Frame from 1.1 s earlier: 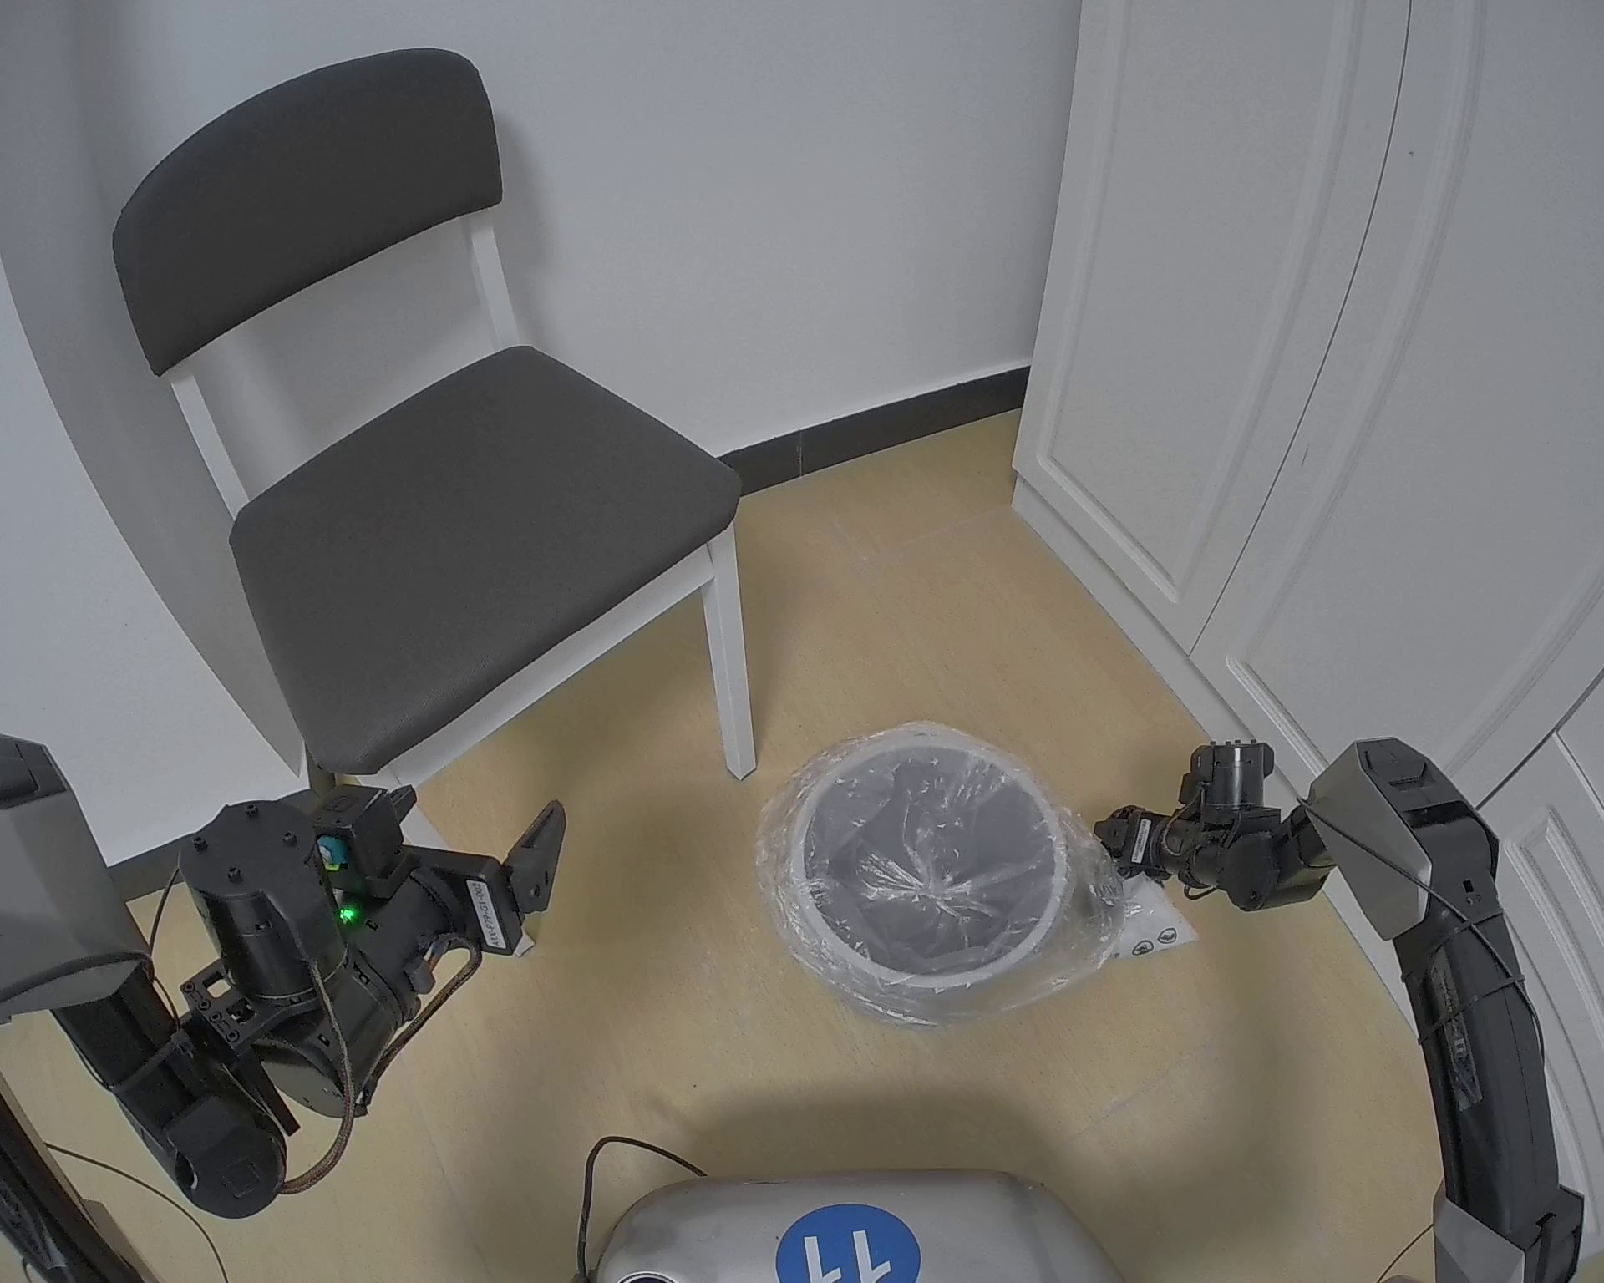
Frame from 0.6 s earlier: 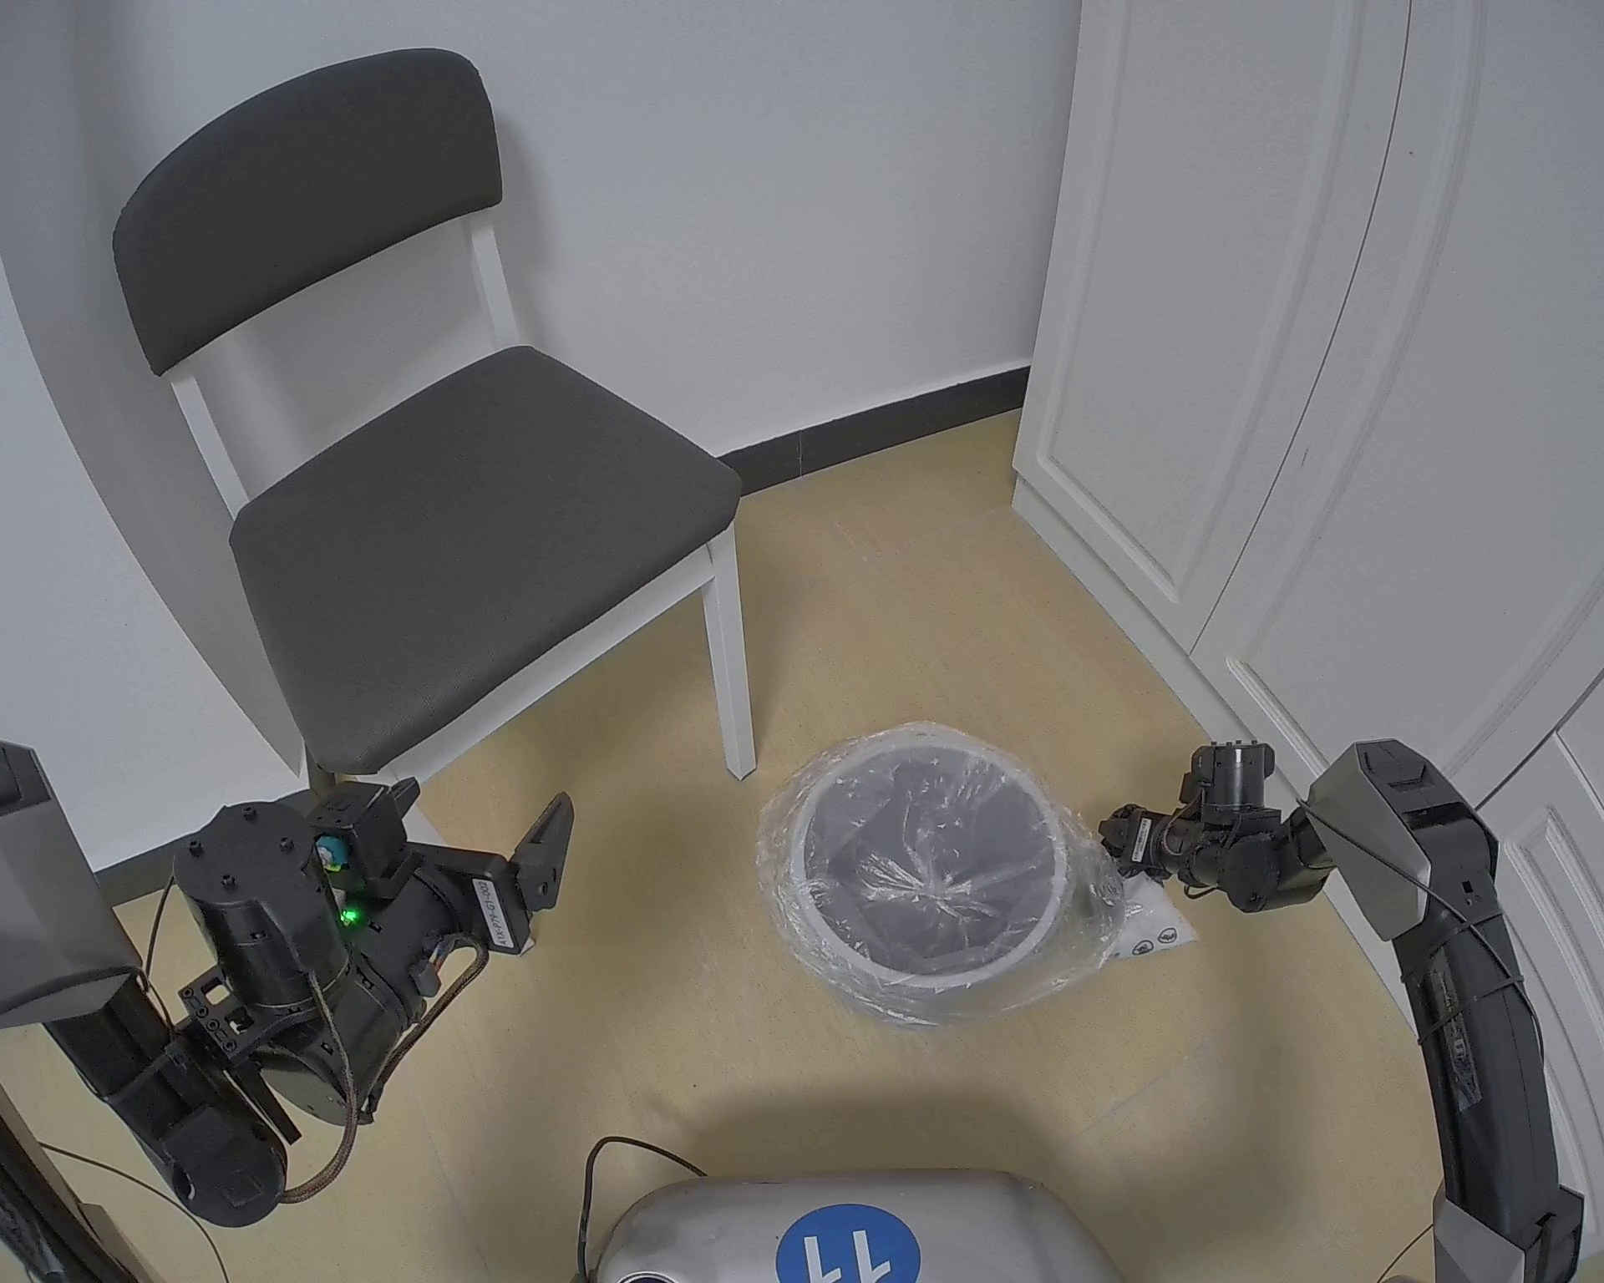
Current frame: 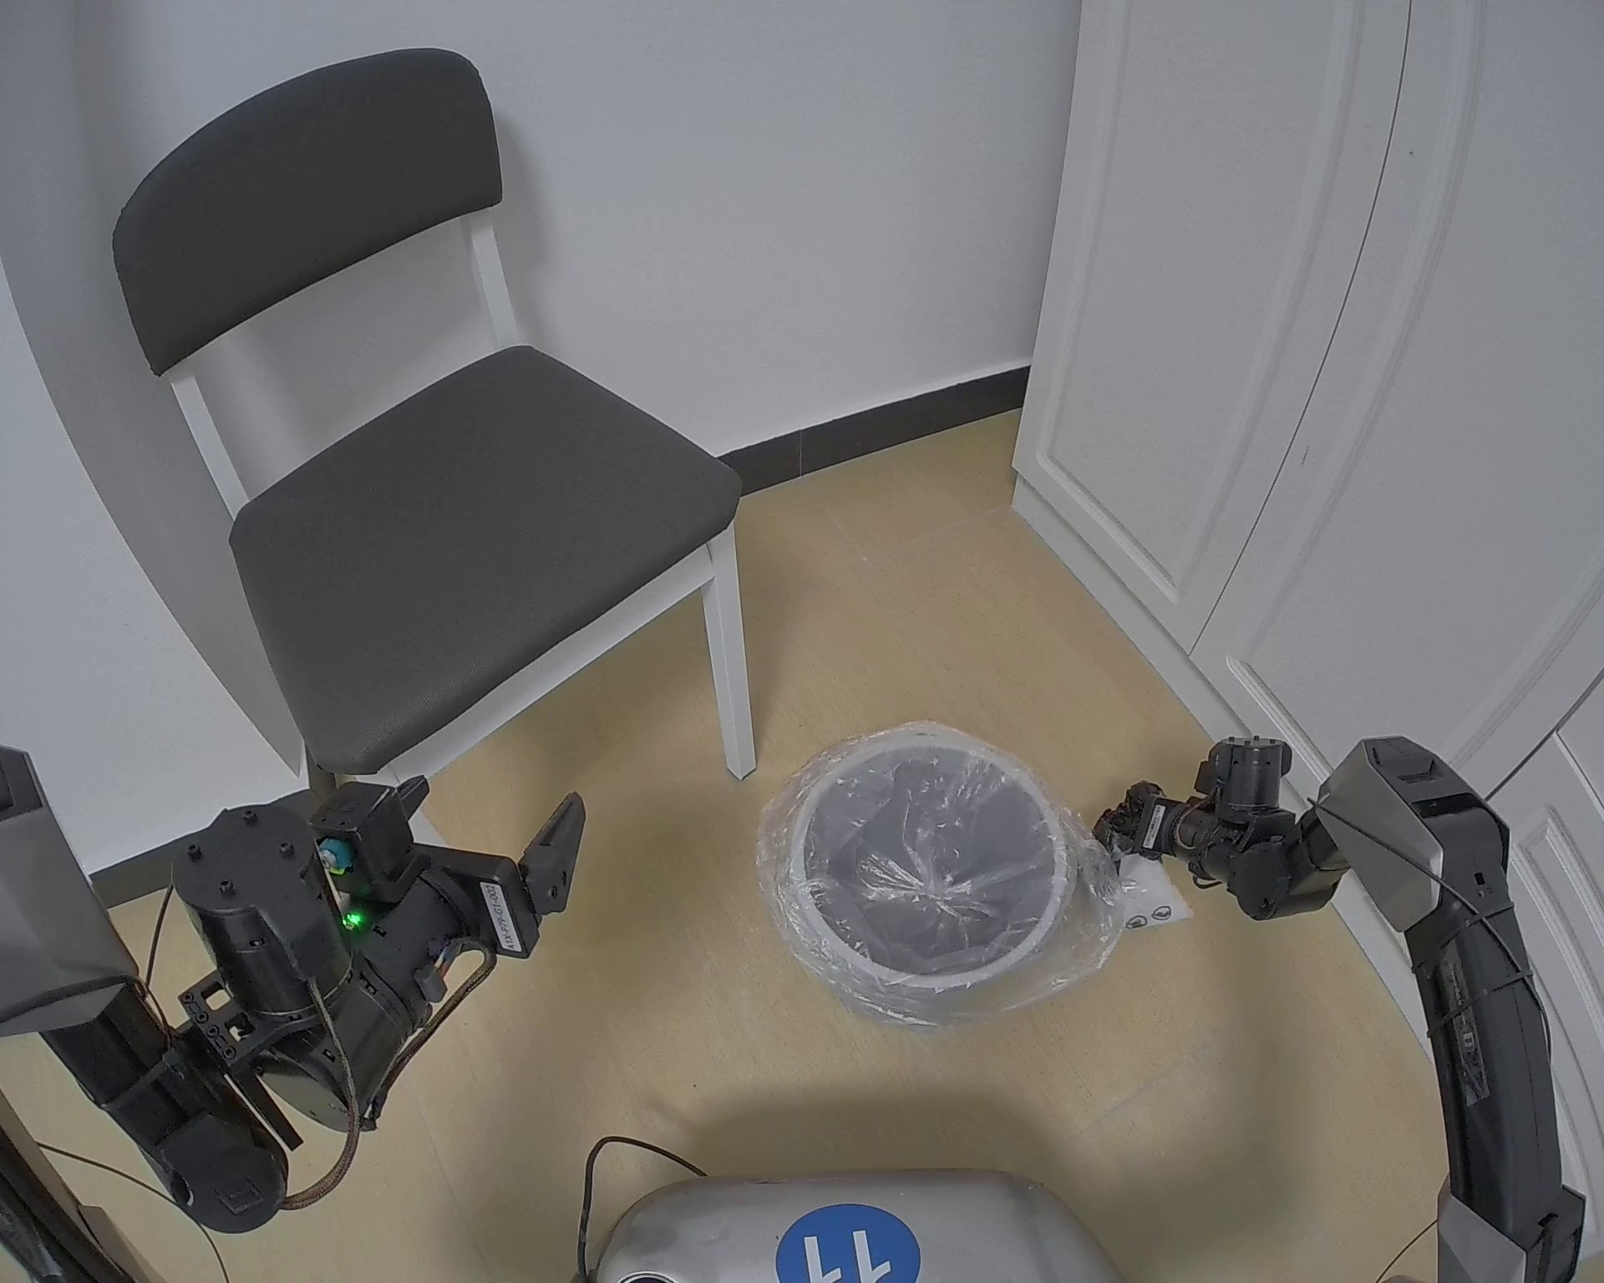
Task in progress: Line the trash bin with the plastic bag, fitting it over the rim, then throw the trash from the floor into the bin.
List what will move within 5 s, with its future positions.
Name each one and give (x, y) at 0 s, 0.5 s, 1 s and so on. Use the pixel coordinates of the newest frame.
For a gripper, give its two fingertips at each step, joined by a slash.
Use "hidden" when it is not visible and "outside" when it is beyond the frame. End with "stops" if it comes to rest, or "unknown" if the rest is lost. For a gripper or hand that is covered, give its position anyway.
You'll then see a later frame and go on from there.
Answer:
crumpled black plastic bag: (1125, 824) (1178, 687) (1035, 664) (960, 719) (935, 796) (916, 859) (913, 867) (877, 869) (872, 874) stops
white printed plastic wrapper: (1140, 892) (1198, 747) (1045, 759) (980, 802) (966, 872) (955, 928) (954, 930) (950, 922) stops
robot's left gripper: (424, 788)/(571, 803) (425, 780)/(576, 796) (432, 775)/(586, 792) (432, 779)/(587, 798) (434, 783)/(589, 803) (435, 786)/(590, 806) (435, 790)/(590, 812) (436, 791)/(591, 812) (424, 775)/(581, 799) (228, 637)/(397, 673) outside/(102, 690)
robot's right gripper: (1150, 812)/(1154, 813) (1207, 657)/(1211, 659) (1088, 626)/(1093, 629) (1003, 686)/(1009, 688) (949, 796)/(954, 797) (948, 833)/(953, 833) (937, 834)/(978, 839) (921, 809)/(1002, 819) (998, 769)/(1100, 759) (1222, 660)/(1339, 638) (1572, 689)/outside

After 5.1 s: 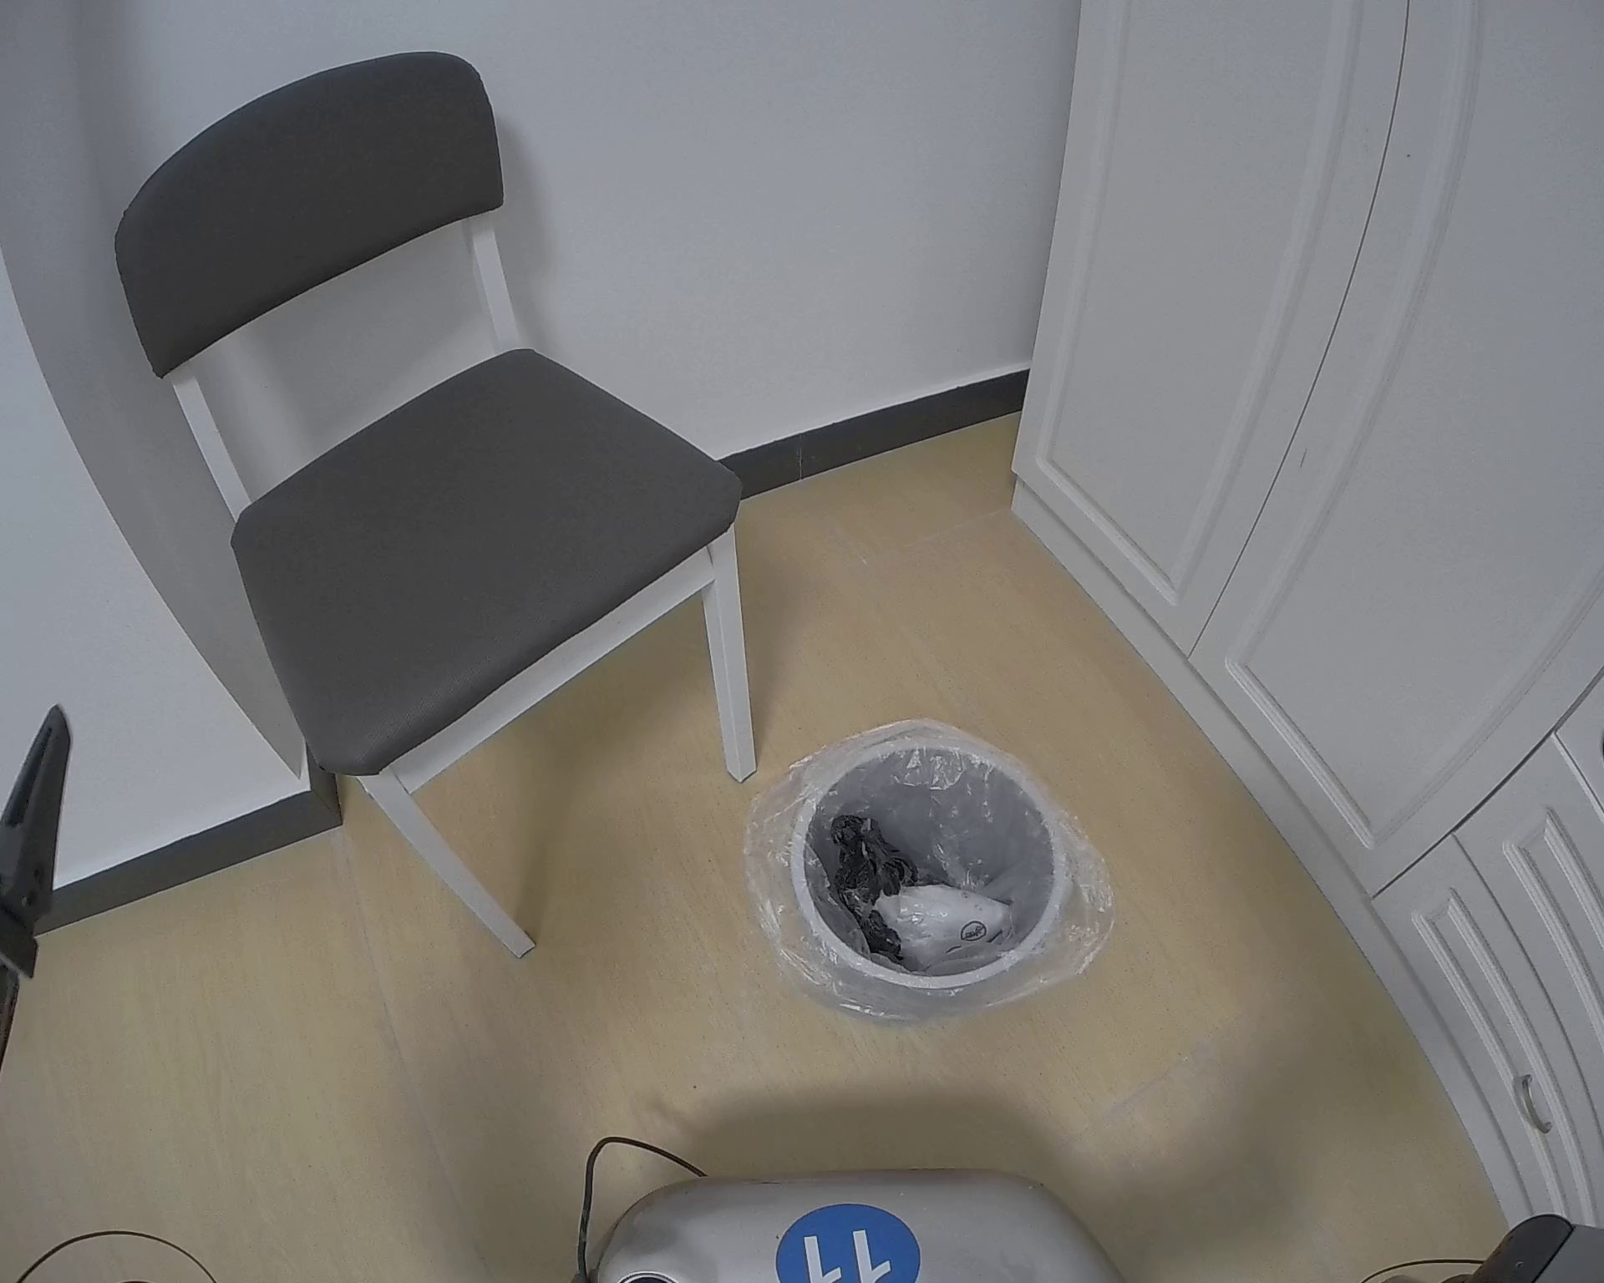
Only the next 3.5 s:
robot's left gripper: outside/(57, 716) outside outside outside/(9, 997) (46, 1072)/(147, 1104) (42, 1072)/(140, 1099) (51, 1071)/(152, 1107) (69, 1073)/(183, 1132)
robot's right gripper: outside outside outside outside (1550, 1035)/outside (1536, 1048)/outside (1506, 1081)/(1583, 1022) (1495, 1090)/(1580, 1036)

